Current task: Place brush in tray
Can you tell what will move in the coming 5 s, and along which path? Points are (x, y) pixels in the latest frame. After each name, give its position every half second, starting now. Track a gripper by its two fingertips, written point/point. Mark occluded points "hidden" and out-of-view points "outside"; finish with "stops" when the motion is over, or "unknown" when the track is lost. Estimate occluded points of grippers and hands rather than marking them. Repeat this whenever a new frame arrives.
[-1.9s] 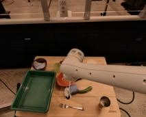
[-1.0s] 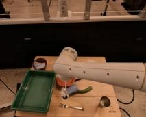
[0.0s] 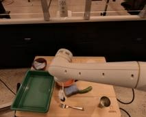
white dish brush with black bristles: (63, 90) (63, 91) (63, 92) (63, 92) (63, 92) (63, 91) (63, 91) (62, 92) (62, 92) stops

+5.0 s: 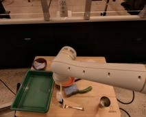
white dish brush with black bristles: (61, 92) (60, 92) (60, 92) (55, 89) (50, 86) (46, 84) (44, 85) (43, 86) (43, 86) (44, 89) (45, 92)
robot's right gripper: (61, 85)/(59, 85) (61, 85)/(58, 85) (60, 85)/(58, 86) (57, 84)/(55, 84) (51, 80)/(49, 81) (45, 79)/(43, 79) (43, 80)/(41, 81) (43, 82)/(41, 83) (47, 81)/(36, 83) (50, 80)/(33, 83) (51, 80)/(34, 83)

